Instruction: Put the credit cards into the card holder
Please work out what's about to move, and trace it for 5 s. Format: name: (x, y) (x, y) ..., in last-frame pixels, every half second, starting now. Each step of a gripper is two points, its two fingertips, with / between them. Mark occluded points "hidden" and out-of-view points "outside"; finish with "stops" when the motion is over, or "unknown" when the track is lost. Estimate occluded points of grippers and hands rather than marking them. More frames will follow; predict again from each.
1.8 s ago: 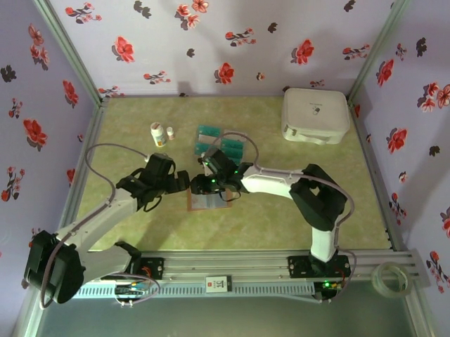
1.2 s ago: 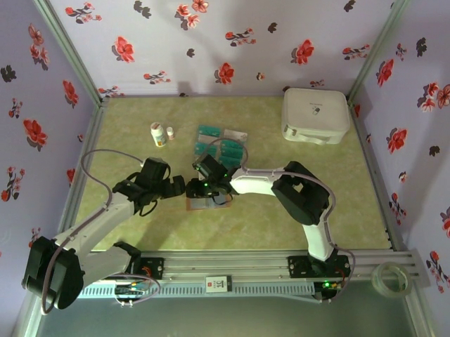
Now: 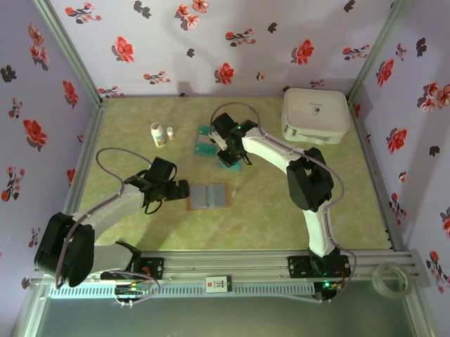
teal credit card: (229, 164) (229, 164) (229, 164) (229, 164) (228, 164) (224, 161) (222, 167) (219, 174) (216, 181) (214, 185) (213, 187)
robot's left gripper: (159, 193)/(183, 189) (159, 193)/(183, 189) (159, 194)/(183, 190) (160, 194)/(184, 190) (160, 194)/(184, 190) (158, 195)/(182, 192) (161, 195)/(186, 194) (165, 196)/(190, 196) stops
robot's right gripper: (228, 161)/(234, 156) (228, 162)/(233, 157) (229, 160)/(231, 159) (228, 161)/(228, 161) (227, 158)/(227, 158) (224, 157)/(224, 157) (224, 181)/(224, 181) (221, 178)/(221, 178) (221, 183)/(221, 183) (220, 186)/(220, 186) (219, 187)/(219, 187)

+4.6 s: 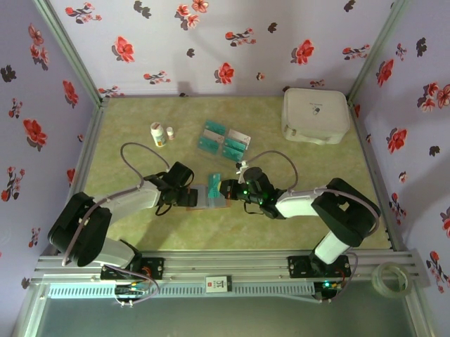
teal credit card: (214, 185) (213, 187) (212, 188) (210, 188) (209, 189) (210, 192) (210, 196) (209, 197) (207, 197) stops
robot's left gripper: (167, 196)/(191, 198) (166, 198)/(190, 199) (166, 198)/(190, 199) (166, 198)/(190, 199) (166, 198)/(190, 199) (166, 198)/(190, 199) (166, 198)/(190, 199) (166, 198)/(190, 199) (166, 198)/(190, 199) (160, 195)/(185, 193) (156, 199)/(180, 194)
robot's right gripper: (219, 186)/(219, 186) (219, 187)/(219, 187) (217, 188)/(217, 188) (216, 188)/(216, 188) (214, 188)/(214, 188) (215, 192)/(215, 192) (216, 195)/(216, 195) (216, 197)/(216, 197) (212, 197)/(212, 197) (208, 195)/(214, 196) (214, 189)/(217, 189)

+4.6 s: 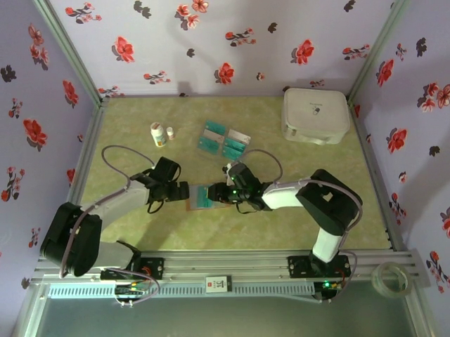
teal credit card: (205, 197) (205, 197) (205, 197) (203, 197) (199, 197) (196, 198) (195, 198) stops
robot's left gripper: (158, 195)/(183, 191) (155, 200)/(180, 195) (153, 201)/(177, 197) stops
robot's right gripper: (208, 194)/(215, 195) (216, 189)/(217, 189) (214, 192)/(214, 192) (212, 193)/(212, 193) (206, 194)/(206, 194) (199, 195)/(199, 195) (201, 190)/(201, 190) (203, 195)/(203, 195) (201, 195)/(201, 195) (198, 194)/(198, 194) (198, 190)/(201, 189)

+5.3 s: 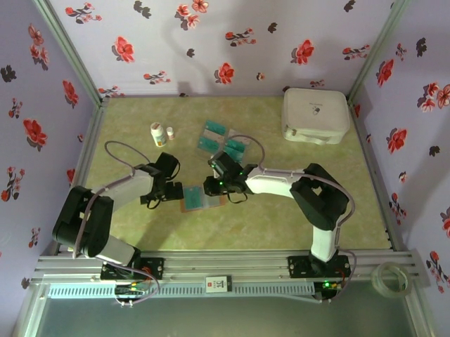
brown card holder with clear sleeves: (202, 197) (202, 197) (202, 197) (203, 196) (211, 195) stops
teal credit card: (193, 197) (193, 197) (193, 197) (194, 197) (202, 196) stops
robot's left gripper: (151, 198)/(176, 194) (150, 191)/(175, 188) (150, 192)/(175, 188) (151, 193)/(176, 189) (151, 193)/(176, 189) (158, 196)/(183, 193) (164, 202)/(188, 201) (166, 203)/(191, 202) stops
robot's right gripper: (207, 189)/(210, 189) (214, 184)/(218, 184) (220, 183)/(227, 183) (226, 187)/(233, 186) (240, 188)/(240, 188) (238, 181)/(246, 181) (225, 189)/(233, 189) (224, 191)/(231, 191) stops

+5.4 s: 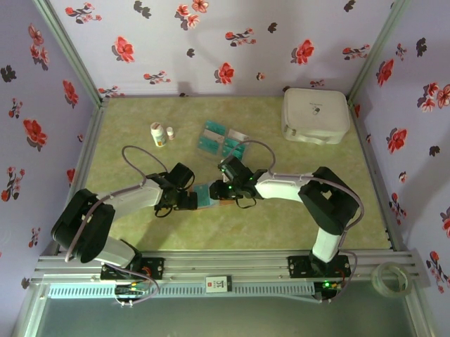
robot's left gripper: (167, 204)/(191, 204) (161, 200)/(186, 197) (149, 196)/(174, 190) (153, 197)/(178, 192) (161, 193)/(186, 190) (163, 193)/(188, 190) (164, 192)/(189, 189) (163, 189)/(188, 187) (161, 188)/(186, 185) stops
robot's right gripper: (212, 194)/(220, 194) (200, 189)/(207, 189) (193, 192)/(200, 192) (209, 175)/(217, 175) (239, 186)/(246, 185) (244, 185)/(244, 185) (242, 176)/(255, 174) (244, 150)/(270, 144) (234, 146)/(248, 140) (230, 152)/(238, 147) (231, 152)/(239, 148)

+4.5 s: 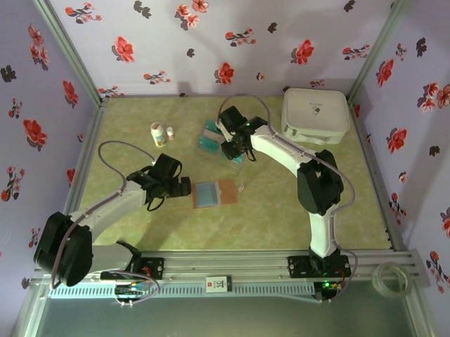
teal credit card: (232, 154) (232, 154) (232, 154) (232, 154) (232, 154) (232, 152) (233, 150) (229, 162) (227, 168) (226, 170) (223, 176)
robot's left gripper: (160, 189)/(184, 186) (159, 188)/(184, 185) (159, 188)/(184, 185) (159, 188)/(184, 185) (159, 188)/(184, 185) (159, 188)/(184, 185) (159, 188)/(184, 185) (159, 190)/(184, 187) (164, 194)/(189, 192) (174, 194)/(199, 196) (177, 196)/(202, 198)
robot's right gripper: (230, 152)/(238, 147) (231, 152)/(239, 148) (230, 154)/(235, 150) (232, 153)/(235, 151) (233, 152)/(235, 151) (232, 151)/(232, 151) (230, 147)/(230, 147) (230, 155)/(230, 155) (235, 174)/(235, 174) (231, 171)/(231, 171) (228, 179)/(228, 179)

